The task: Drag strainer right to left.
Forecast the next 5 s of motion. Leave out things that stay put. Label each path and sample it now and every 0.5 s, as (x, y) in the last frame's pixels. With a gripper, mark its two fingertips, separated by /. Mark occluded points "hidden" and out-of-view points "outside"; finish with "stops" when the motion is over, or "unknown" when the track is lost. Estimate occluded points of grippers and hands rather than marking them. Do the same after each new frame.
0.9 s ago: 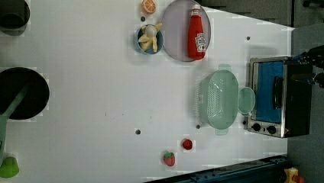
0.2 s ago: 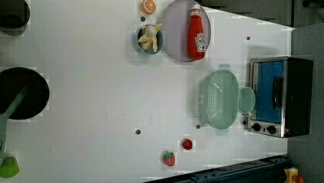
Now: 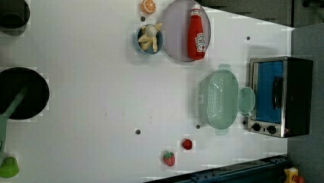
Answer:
green oval strainer: (218, 100) (218, 100) (218, 100) (218, 100) (214, 99) (202, 99) (189, 100) (177, 98) (163, 95) (146, 95) (131, 96)
black two-finger gripper: outside (241, 94)/(250, 116) (223, 88)/(229, 109) (213, 89)/(215, 110) (205, 90)/(205, 110) (193, 91)/(195, 112) (178, 91)/(180, 114) (165, 87)/(168, 110) (150, 84)/(152, 108) (131, 83)/(133, 108) (114, 82)/(116, 108)

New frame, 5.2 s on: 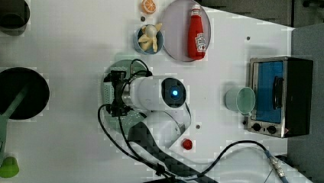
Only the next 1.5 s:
black two-finger gripper: (109, 82)/(111, 108) (118, 96)/(126, 122) (220, 76)/(228, 106) (294, 61)/(302, 94)

